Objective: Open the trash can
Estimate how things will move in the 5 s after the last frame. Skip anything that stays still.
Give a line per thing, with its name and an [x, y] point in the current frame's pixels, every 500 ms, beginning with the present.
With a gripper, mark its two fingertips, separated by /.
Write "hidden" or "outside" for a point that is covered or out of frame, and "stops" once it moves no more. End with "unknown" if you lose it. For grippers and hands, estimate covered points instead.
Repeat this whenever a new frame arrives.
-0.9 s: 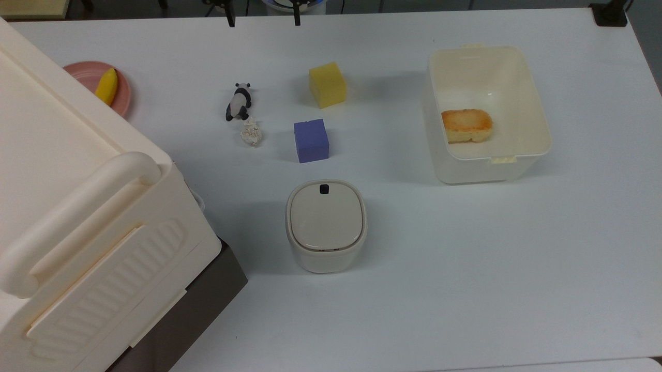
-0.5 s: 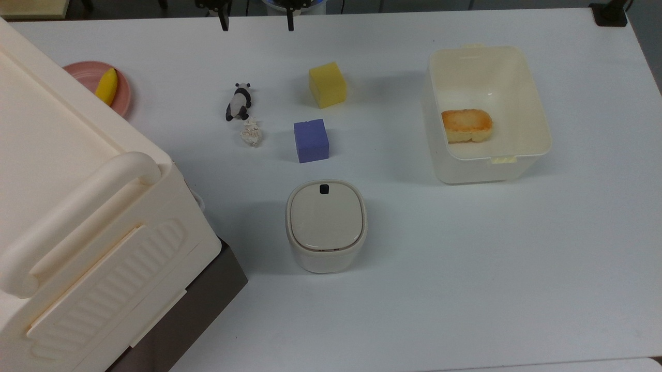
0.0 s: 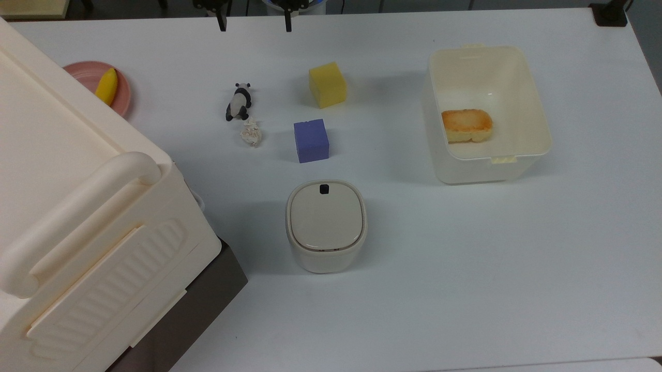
gripper: [227, 27]/[287, 28] [227, 27]/[287, 28] [227, 27]/[287, 28] [227, 27]/[286, 28] [227, 27]/[286, 28] [224, 29]/[284, 31] [224, 38]/[284, 39] [227, 39]/[280, 41] [253, 47]/[253, 47] [259, 86]/[259, 86] [287, 152]/[288, 152]

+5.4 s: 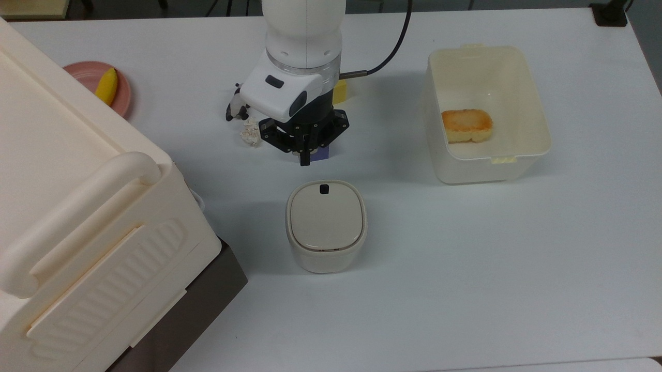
gripper: [304, 161]/[304, 161] [317, 170]/[318, 170] [321, 187]/[321, 187] [327, 190]/[327, 190] [327, 191]/[328, 191] [330, 195]/[330, 195] [323, 176]/[325, 175] [289, 73]/[293, 73] outside outside outside

